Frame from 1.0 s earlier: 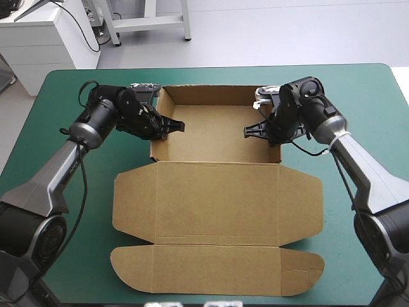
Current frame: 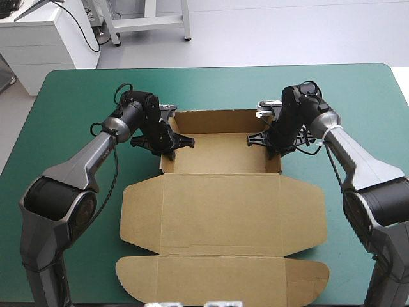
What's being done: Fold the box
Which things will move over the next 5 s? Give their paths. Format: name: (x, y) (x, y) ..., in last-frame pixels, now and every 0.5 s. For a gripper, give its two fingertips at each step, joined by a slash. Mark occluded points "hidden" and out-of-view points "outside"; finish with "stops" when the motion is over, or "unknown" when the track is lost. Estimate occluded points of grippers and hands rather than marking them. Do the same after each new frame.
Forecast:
brown cardboard box with flaps: (222, 203) (221, 203) (219, 203) (218, 203) (218, 203) (218, 203) (242, 195) (303, 183) (357, 174) (357, 181) (354, 183)
left gripper: (169, 159)/(173, 160) (161, 139)/(175, 142) (153, 119)/(177, 123) (130, 134)/(159, 146) (108, 191)/(127, 215) (101, 224)/(113, 254) (100, 228)/(112, 258) (101, 226)/(113, 257) stops
right gripper: (269, 159)/(273, 158) (266, 145)/(281, 144) (262, 131)/(288, 130) (264, 140)/(292, 141) (262, 152)/(287, 155) (264, 158)/(275, 158) (284, 141)/(289, 140) outside outside outside outside

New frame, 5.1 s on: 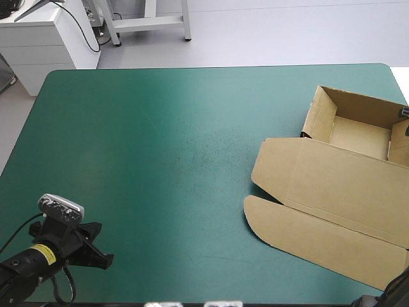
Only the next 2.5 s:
left gripper: (101, 224)/(113, 255) (101, 221)/(113, 253) (94, 222)/(106, 262) (85, 230)/(96, 279) (89, 233)/(100, 281) (89, 235)/(101, 283)
right gripper: outside outside (328, 153)/(355, 134) (324, 228)/(342, 189) (329, 274)/(347, 223) (329, 276)/(348, 225)

